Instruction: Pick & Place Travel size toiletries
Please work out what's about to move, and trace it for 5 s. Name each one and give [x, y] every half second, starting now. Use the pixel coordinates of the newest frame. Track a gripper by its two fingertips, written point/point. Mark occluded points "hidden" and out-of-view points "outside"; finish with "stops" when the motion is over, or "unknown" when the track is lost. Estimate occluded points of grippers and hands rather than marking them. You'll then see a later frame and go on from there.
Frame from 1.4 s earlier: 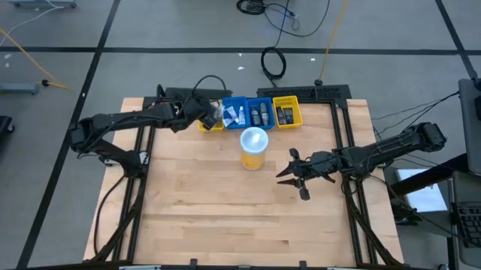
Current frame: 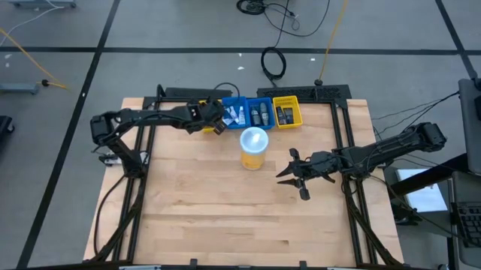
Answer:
robot's left gripper: [210, 109]/[215, 114] [216, 119]/[223, 127] [220, 143]/[224, 154] [203, 156]/[206, 167] [196, 156]/[197, 167] [196, 158]/[196, 169] [194, 153]/[196, 163] stops
robot's right gripper: [277, 182]/[276, 177] [276, 178]/[276, 173] [281, 171]/[281, 166] [290, 167]/[291, 162] [300, 174]/[299, 169] [306, 180]/[304, 175] [302, 177]/[301, 172] stops

